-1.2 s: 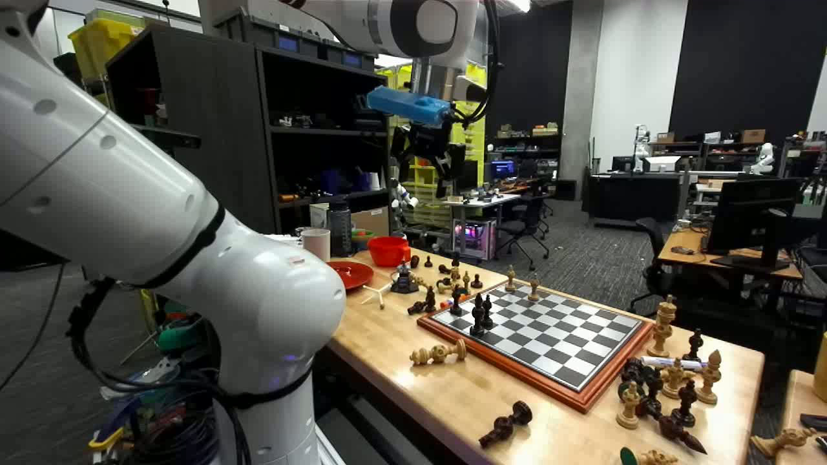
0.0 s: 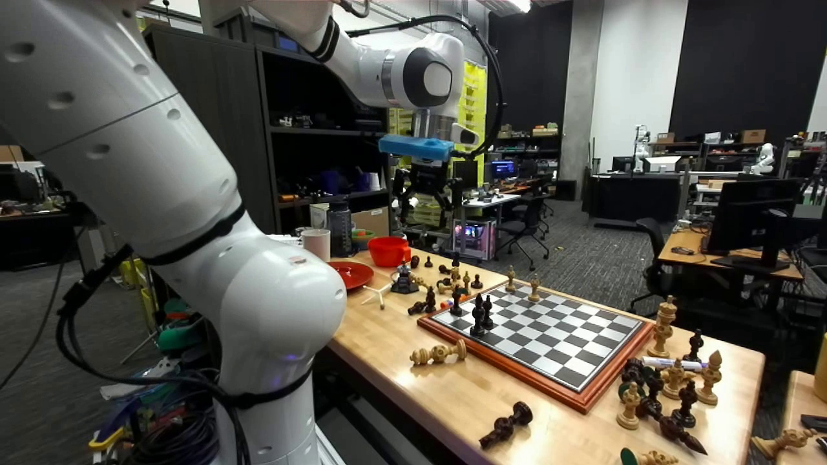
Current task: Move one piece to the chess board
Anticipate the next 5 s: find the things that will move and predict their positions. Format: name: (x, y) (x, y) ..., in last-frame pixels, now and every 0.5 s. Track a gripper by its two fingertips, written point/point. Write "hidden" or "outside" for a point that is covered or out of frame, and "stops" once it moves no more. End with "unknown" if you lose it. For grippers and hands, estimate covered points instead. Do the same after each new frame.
black chess piece: (430, 298) (430, 298) (430, 298) (430, 298) (430, 298) (430, 298) (432, 298) (435, 298) (440, 282) (448, 260) (459, 254)
gripper: (441, 229)/(406, 220) (453, 252)/(418, 248) (456, 254)/(421, 251) (453, 265)/(419, 265) (455, 281)/(421, 279) (455, 289)/(422, 286) (445, 294)/(431, 292) (440, 292)/(436, 291) (439, 275)/(435, 275) (457, 246)/(452, 246) (459, 245)/(454, 245)

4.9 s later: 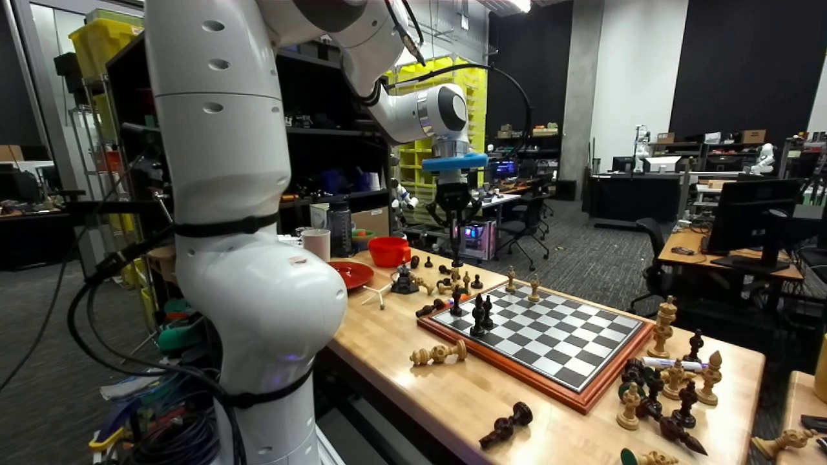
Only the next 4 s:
black chess piece: (456, 253) (482, 262) (505, 282) (510, 305) (516, 318) (518, 325) stops
gripper: (459, 244)/(454, 245) (486, 252)/(481, 251) (512, 274)/(506, 273) (516, 297)/(511, 295) (522, 309)/(517, 307) (529, 317)/(516, 313) (544, 291)/(510, 283) (540, 216)/(497, 214) (533, 211)/(490, 209)

